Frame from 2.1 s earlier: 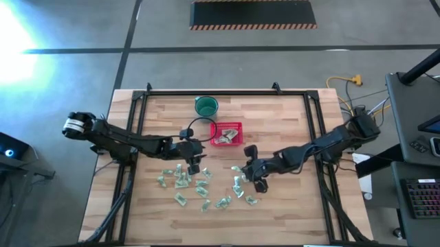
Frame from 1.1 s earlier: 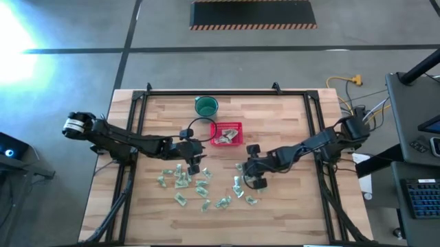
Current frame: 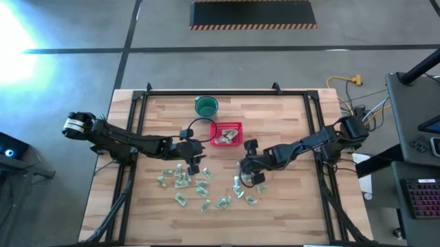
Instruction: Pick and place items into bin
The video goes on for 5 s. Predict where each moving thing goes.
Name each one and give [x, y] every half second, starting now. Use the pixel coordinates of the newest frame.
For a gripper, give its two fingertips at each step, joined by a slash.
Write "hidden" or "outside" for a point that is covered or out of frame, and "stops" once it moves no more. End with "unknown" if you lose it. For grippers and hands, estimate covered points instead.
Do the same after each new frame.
pale green candy packet: [241, 167] [230, 139] [228, 135] stops
pale green candy packet: [206, 173] [206, 173] [206, 173] [206, 173] [206, 173] [207, 173] [208, 172] [208, 172] [207, 172] [207, 171] [211, 152]
robot's left gripper: [205, 148]/[206, 154] [205, 149]/[206, 154] [205, 149]/[206, 154] [204, 153]/[204, 158] [205, 168]/[204, 174] [208, 170]/[207, 175] [209, 167]/[208, 173] [211, 167]/[210, 173] [210, 168]/[209, 173] [208, 170]/[208, 170] [211, 147]/[211, 147]
robot's right gripper: [244, 161]/[244, 161] [233, 136]/[233, 136] [233, 133]/[233, 133] [231, 137]/[231, 132] [228, 149]/[227, 146] [226, 149]/[226, 146] [227, 149]/[226, 146] [227, 149]/[226, 146] [227, 149]/[226, 147] [227, 149]/[226, 147] [237, 152]/[237, 150]

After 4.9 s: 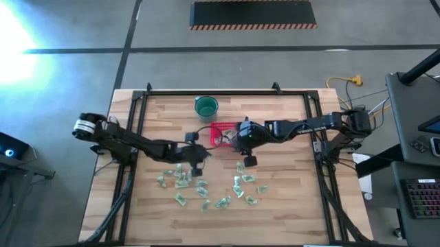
pale green candy packet: [239, 167] [239, 167] [239, 167] [239, 167] [239, 167] [239, 167] [240, 166] [240, 166] [238, 164] [232, 155] [232, 135]
pale green candy packet: [208, 156] [221, 138] [221, 134] stops
robot's left gripper: [210, 152]/[210, 152] [217, 137]/[217, 137] [219, 131]/[219, 132] [220, 129]/[220, 131] [217, 130]/[219, 137] [208, 128]/[211, 135] stops
robot's right gripper: [233, 151]/[232, 149] [246, 160]/[246, 158] [251, 167]/[251, 165] [252, 168]/[252, 165] [242, 168]/[241, 165] [239, 170]/[238, 165] [238, 174]/[237, 167] [239, 170]/[239, 164] [239, 167]/[239, 167] [230, 155]/[230, 155] [232, 135]/[232, 135]

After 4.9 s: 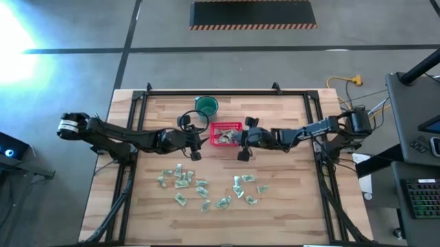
pale green candy packet: [168, 172] [168, 172] [168, 172] hidden hidden hidden hidden hidden hidden hidden [222, 134]
robot's left gripper: [206, 129]/[208, 136] [205, 129]/[208, 136] [200, 142]/[201, 149] [188, 156]/[189, 163] [173, 164]/[174, 171] [170, 169]/[171, 175] [169, 168]/[170, 174] [171, 171]/[171, 172] [180, 165]/[180, 165] [209, 144]/[209, 145] [220, 132]/[220, 133]
robot's right gripper: [232, 137]/[232, 137] [233, 134]/[233, 133] [232, 145]/[232, 140] [232, 152]/[232, 148] stops

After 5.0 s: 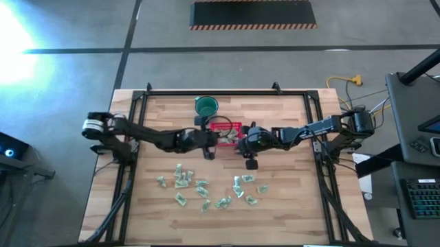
pale green candy packet: [248, 178] [248, 178] [248, 178] [248, 178] [248, 178] [248, 178] [248, 178] [248, 177] [247, 173] [239, 158] [231, 137]
robot's left gripper: [220, 132]/[220, 133] [223, 130]/[224, 130] [224, 127]/[225, 132] [220, 129]/[221, 135] [215, 144]/[215, 150] [209, 146]/[209, 153] stops
robot's right gripper: [234, 153]/[234, 151] [238, 159]/[237, 156] [238, 160]/[238, 157] [238, 160]/[237, 157] [245, 176]/[244, 174] [251, 180]/[250, 176] [252, 181]/[250, 174] [251, 179]/[250, 174] [250, 175]/[250, 175] [238, 153]/[238, 153] [237, 132]/[237, 132]

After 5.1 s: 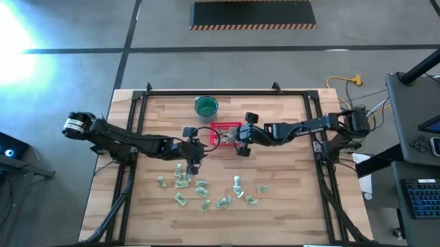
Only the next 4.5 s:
pale green candy packet: [201, 183] [201, 183] [201, 183] [201, 183] [201, 183] hidden hidden hidden hidden [211, 143]
robot's left gripper: [207, 146]/[207, 153] [207, 146]/[207, 153] [206, 147]/[207, 154] [205, 157]/[205, 163] [205, 173]/[204, 180] [204, 178]/[204, 185] [204, 179]/[204, 185] [204, 182]/[204, 182] [211, 167]/[211, 167] [214, 133]/[214, 133]
robot's right gripper: [236, 132]/[236, 132] [236, 131]/[236, 131] [235, 135]/[236, 130] [231, 149]/[230, 145] [232, 157]/[231, 153] stops

